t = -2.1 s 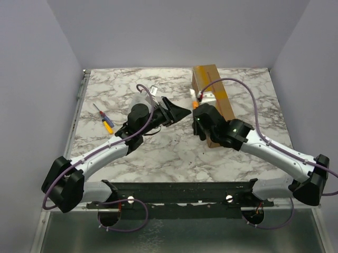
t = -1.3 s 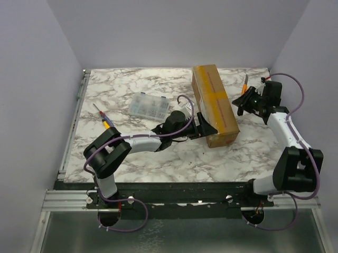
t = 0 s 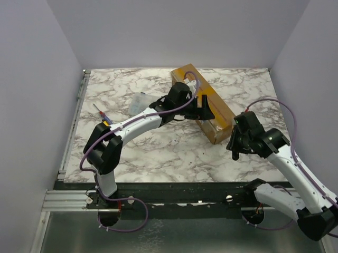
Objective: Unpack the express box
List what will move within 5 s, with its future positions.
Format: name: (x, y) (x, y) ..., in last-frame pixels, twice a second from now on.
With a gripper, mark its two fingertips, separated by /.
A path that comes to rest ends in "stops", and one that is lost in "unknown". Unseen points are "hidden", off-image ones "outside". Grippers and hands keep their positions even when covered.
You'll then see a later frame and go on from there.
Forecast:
long cardboard box: (204, 103) (204, 103) (202, 103) (202, 103) (202, 103) (202, 103) (202, 103) (202, 103) (202, 103) (198, 99) (191, 92)
orange and black utility knife: (235, 142) (234, 148) (234, 148) (236, 148) (232, 134) (231, 131) (234, 131) (235, 129) (239, 124) (236, 117) (230, 110)
robot's left gripper: (202, 116)/(214, 117) (201, 125)/(214, 128) (201, 126)/(213, 128) (199, 125)/(211, 126) (212, 120)/(220, 118) (230, 128)/(233, 127) (234, 123)/(235, 122) (236, 126)/(237, 125) (210, 114)/(219, 110) (198, 117)/(210, 117) (191, 109)/(202, 107)
robot's right gripper: (229, 147)/(234, 149) (230, 155)/(235, 156) (228, 156)/(233, 157) (232, 157)/(237, 158) (221, 142)/(226, 142) (222, 141)/(227, 141) (226, 137)/(237, 138) (228, 133)/(232, 134) (246, 125)/(251, 127) (225, 119)/(229, 121) (229, 111)/(233, 112)

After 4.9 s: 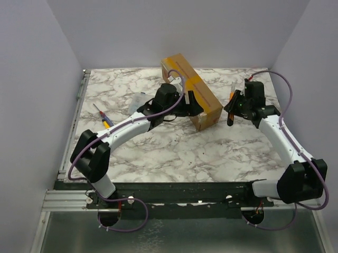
orange and black utility knife: (232, 104) (226, 127) (223, 133) (220, 135) (219, 134) (218, 135) (217, 135) (217, 136) (215, 137) (214, 138) (212, 140)
robot's left gripper: (190, 109)/(203, 109) (193, 114)/(203, 110) (193, 115)/(201, 112) (193, 115)/(201, 113) (193, 115)/(201, 113) (194, 115)/(201, 113) (194, 115)/(201, 113) (194, 115)/(202, 114) (196, 118)/(203, 116) (196, 118)/(206, 116) (199, 117)/(207, 114)
robot's right gripper: (227, 108)/(231, 110) (225, 134)/(230, 134) (218, 143)/(222, 142) (215, 139)/(220, 138) (215, 139)/(220, 139) (214, 141)/(219, 140) (215, 141)/(219, 140) (214, 141)/(218, 140) (212, 143)/(216, 142) (211, 143)/(216, 141) (209, 144)/(214, 143)

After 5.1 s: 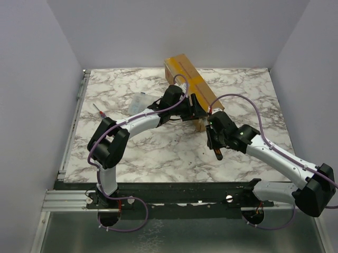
long cardboard box: (193, 92) (193, 93) (193, 94) (193, 94) (196, 95) (202, 97) (202, 97) (202, 97) (203, 99) (201, 105) (190, 112)
orange and black utility knife: (212, 140) (210, 142) (208, 143) (208, 143) (206, 143) (203, 146) (221, 121) (224, 100) (223, 105) (225, 116) (218, 127)
robot's left gripper: (199, 117)/(207, 114) (198, 118)/(207, 115) (190, 115)/(201, 110) (187, 110)/(197, 105) (188, 113)/(197, 108) (189, 113)/(198, 108) (180, 99)/(191, 94) (189, 111)/(200, 107) (193, 114)/(204, 111) (203, 120)/(217, 118) (210, 116)/(224, 115)
robot's right gripper: (209, 144)/(213, 143) (206, 145)/(210, 144) (205, 147)/(210, 146) (205, 147)/(209, 146) (203, 148)/(207, 147) (200, 151)/(204, 149) (223, 128)/(228, 128) (219, 103)/(223, 104) (215, 109)/(218, 110) (221, 115)/(224, 116) (215, 134)/(218, 135)

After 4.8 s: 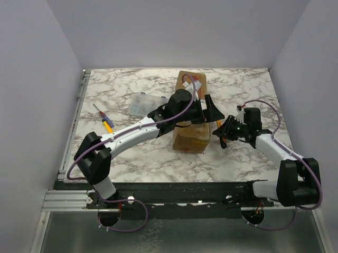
orange and black utility knife: (220, 129) (214, 125) (208, 121) (196, 123) (196, 120) (195, 117) (194, 116) (192, 119) (191, 118) stops
robot's left gripper: (210, 118)/(223, 116) (196, 117)/(212, 118) (188, 108)/(201, 106) (191, 116)/(197, 113) (196, 113)/(196, 112) (192, 100)/(192, 100) (196, 107)/(196, 106) (195, 110)/(195, 109) (194, 110)/(194, 109) (194, 110)/(194, 108) (196, 116)/(196, 114)
robot's right gripper: (215, 133)/(218, 134) (216, 134)/(219, 135) (205, 125)/(209, 124) (189, 129)/(192, 128) (187, 126)/(199, 123) (192, 140)/(204, 126) (195, 135)/(207, 119) (190, 127)/(193, 122) (188, 125)/(190, 121) (186, 124)/(188, 120) (183, 125)/(184, 122)

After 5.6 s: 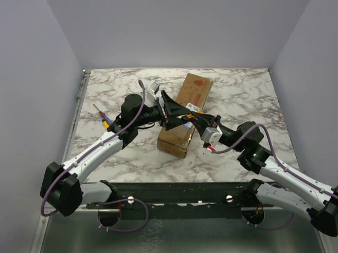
orange and black utility knife: (194, 115) (187, 117) (181, 133) (177, 125) (175, 121) (177, 117) (177, 117) (177, 113) (175, 110) (183, 104) hidden
robot's left gripper: (185, 121)/(190, 111) (165, 105)/(173, 113) (180, 112)/(184, 119) (180, 106)/(182, 107) (172, 101)/(175, 101) (170, 102)/(179, 104) (178, 105)/(183, 106) (175, 99)/(178, 100) (171, 95)/(174, 96) (185, 94)/(187, 96) (200, 83)/(203, 84)
robot's right gripper: (190, 114)/(191, 112) (182, 114)/(183, 112) (175, 128)/(176, 126) (175, 129)/(181, 117) (170, 126)/(180, 116) (172, 117)/(176, 113) (172, 117)/(175, 113) (169, 126)/(185, 110) (210, 74)/(226, 76) (211, 68)/(219, 71) (209, 83)/(211, 84)

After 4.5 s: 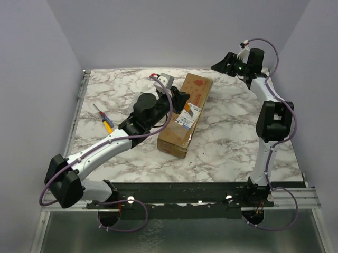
long cardboard box: (185, 115) (183, 118) (180, 122) (180, 122) (180, 122) (180, 122) (179, 121) stops
robot's left gripper: (187, 93)/(190, 94) (200, 83)/(202, 84) (207, 76)/(210, 78) (219, 71)/(222, 72) (223, 73)/(225, 74) (222, 74)/(225, 76) (222, 74)/(225, 76) (214, 70)/(217, 71) (212, 66)/(215, 68) (209, 63)/(212, 64) (206, 65)/(209, 66)
robot's right gripper: (211, 68)/(218, 71) (209, 84)/(211, 85) (217, 91)/(224, 98) (210, 113)/(214, 120) (205, 115)/(207, 118) (198, 117)/(198, 123) (195, 113)/(195, 119) (194, 112)/(196, 118) (194, 113)/(195, 117) stops

